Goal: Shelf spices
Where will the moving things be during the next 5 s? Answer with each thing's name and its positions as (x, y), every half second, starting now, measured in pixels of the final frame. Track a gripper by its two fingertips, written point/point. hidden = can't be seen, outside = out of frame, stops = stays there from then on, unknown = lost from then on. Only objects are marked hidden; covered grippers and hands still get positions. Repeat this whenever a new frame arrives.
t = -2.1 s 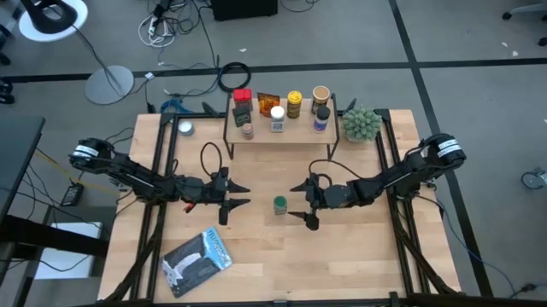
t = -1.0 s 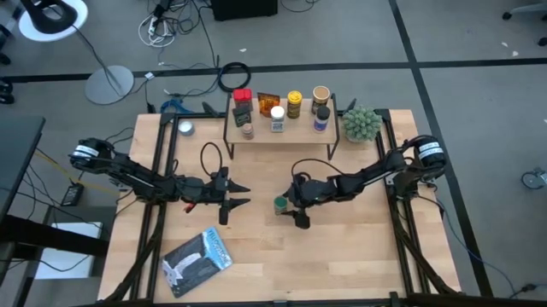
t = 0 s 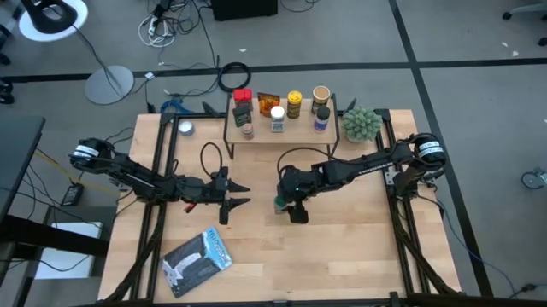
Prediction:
robot's right gripper: (282, 211)/(281, 195) (279, 208)/(278, 192) (279, 210)/(278, 194) (279, 207)/(278, 196) (279, 207)/(279, 196) (286, 193)/(286, 180) (288, 187)/(289, 176) (285, 202)/(284, 184) (282, 213)/(278, 194) (280, 212)/(277, 197) (280, 210)/(278, 199)

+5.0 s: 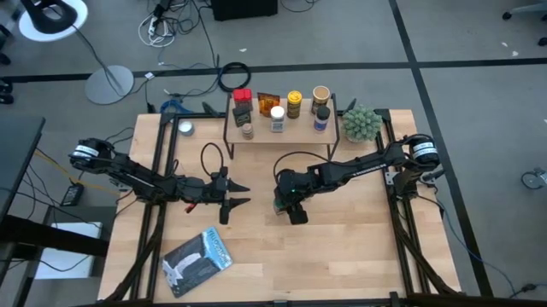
green-capped spice jar: (280, 206) (280, 206) (281, 206) (285, 187) (292, 165) (298, 134) (298, 126) stops
robot's right gripper: (280, 210)/(278, 199) (280, 210)/(278, 199) (281, 210)/(278, 199) (283, 198)/(281, 186) (295, 169)/(295, 157) (297, 137)/(299, 125) (296, 129)/(297, 118) (296, 125)/(297, 115) stops

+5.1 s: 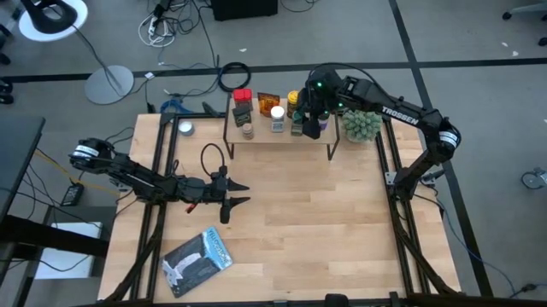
robot's left gripper: (250, 188)/(251, 198) (250, 188)/(251, 198) (250, 188)/(251, 198) (250, 188)/(251, 198) (250, 188)/(251, 197) (242, 177)/(243, 186) (223, 169)/(223, 179) (213, 168)/(213, 178) stops
robot's right gripper: (294, 122)/(296, 110) (295, 122)/(296, 111) (298, 117)/(300, 104) (308, 134)/(309, 130) (308, 176)/(308, 176) (311, 188)/(311, 187) (311, 181)/(311, 180) (324, 179)/(324, 178) (326, 180)/(326, 179) (334, 183)/(333, 182) (341, 179)/(341, 178)

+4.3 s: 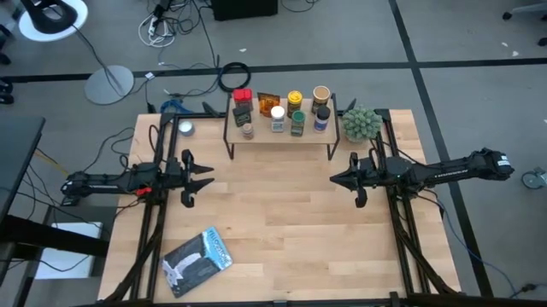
robot's right gripper: (330, 179)/(330, 179) (339, 180)/(339, 179) (341, 174)/(341, 173) (336, 183)/(336, 182) (333, 190)/(333, 189) stops

